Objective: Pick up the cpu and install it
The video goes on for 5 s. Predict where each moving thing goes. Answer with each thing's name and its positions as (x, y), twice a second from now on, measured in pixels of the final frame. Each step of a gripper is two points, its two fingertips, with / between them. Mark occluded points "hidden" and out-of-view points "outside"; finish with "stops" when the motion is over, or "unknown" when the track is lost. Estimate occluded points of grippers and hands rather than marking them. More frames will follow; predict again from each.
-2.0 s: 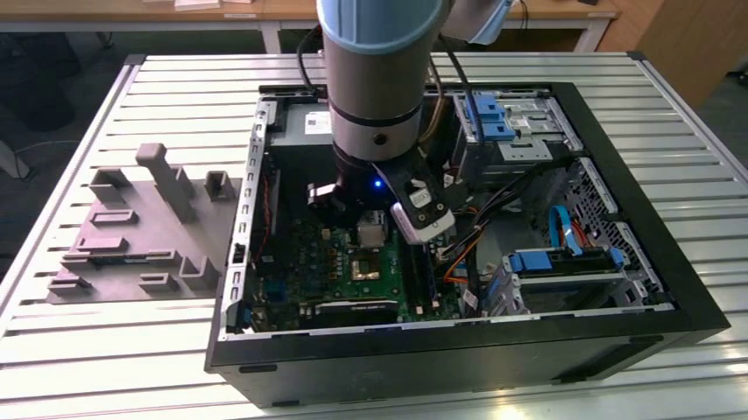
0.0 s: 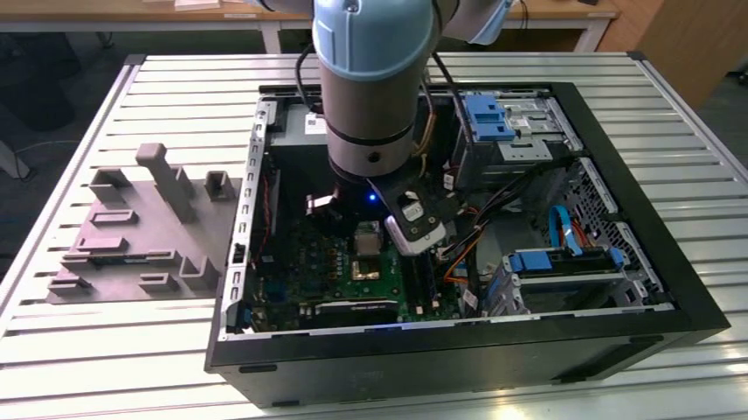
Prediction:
square silver CPU: (368, 244) (368, 248) (367, 252) (366, 256) (366, 259) (365, 261) stops
gripper: (389, 249)/(360, 252) (388, 253)/(359, 255) (388, 258)/(360, 261) (387, 263)/(359, 265) (385, 266)/(357, 269) stops

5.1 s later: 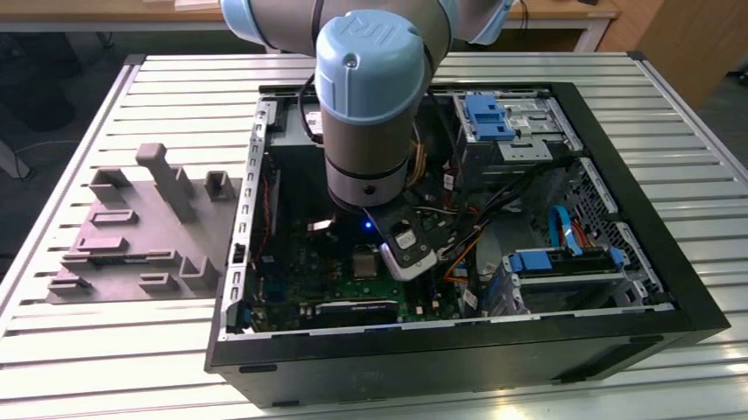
gripper: (386, 271)/(356, 273) (388, 270)/(355, 272) (388, 266)/(354, 268) (385, 262)/(357, 264) (377, 263)/(365, 264) (371, 263)/(371, 263) (371, 263)/(371, 263) (371, 263)/(371, 263) (371, 263)/(371, 263) (371, 261)/(371, 261) (372, 254)/(371, 254)

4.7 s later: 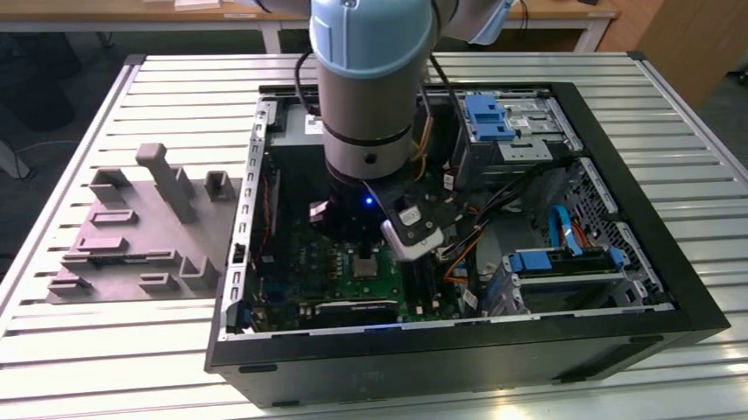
gripper: (371, 258)/(371, 258) (372, 251)/(371, 251) (373, 245)/(372, 245) (373, 244)/(373, 244) (373, 244)/(373, 244) (373, 244)/(373, 244) (373, 244)/(373, 244) (373, 244)/(373, 244) (380, 244)/(379, 244) (386, 242)/(385, 242) (387, 240)/(386, 240)

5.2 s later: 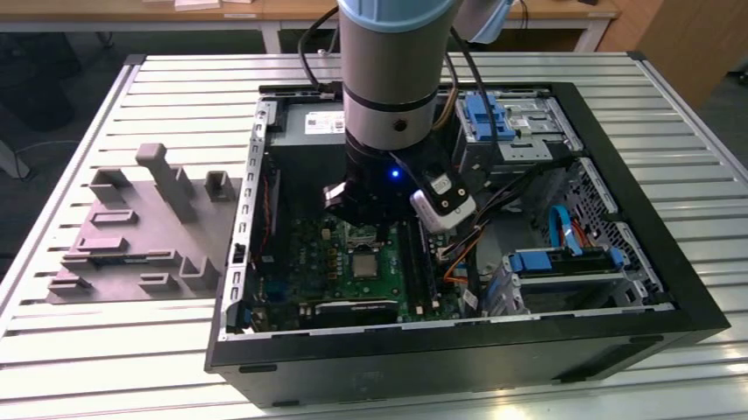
gripper: (387, 240)/(386, 240) (387, 240)/(386, 240) (387, 240)/(386, 240) (387, 241)/(386, 241) (391, 239)/(391, 239) (396, 231)/(396, 232) stops

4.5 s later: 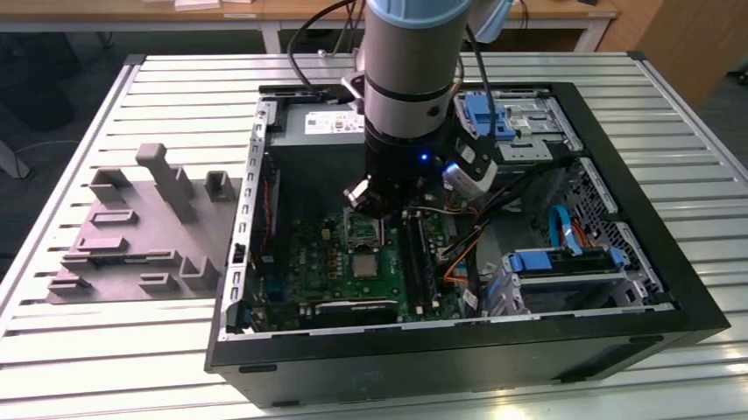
gripper: (398, 227)/(397, 227) (397, 227)/(397, 227) (397, 227)/(397, 227) (397, 227)/(397, 227) (397, 227)/(397, 227) (397, 227)/(397, 227) (397, 228)/(397, 228) (399, 220)/(398, 221) (400, 211)/(400, 211) stops

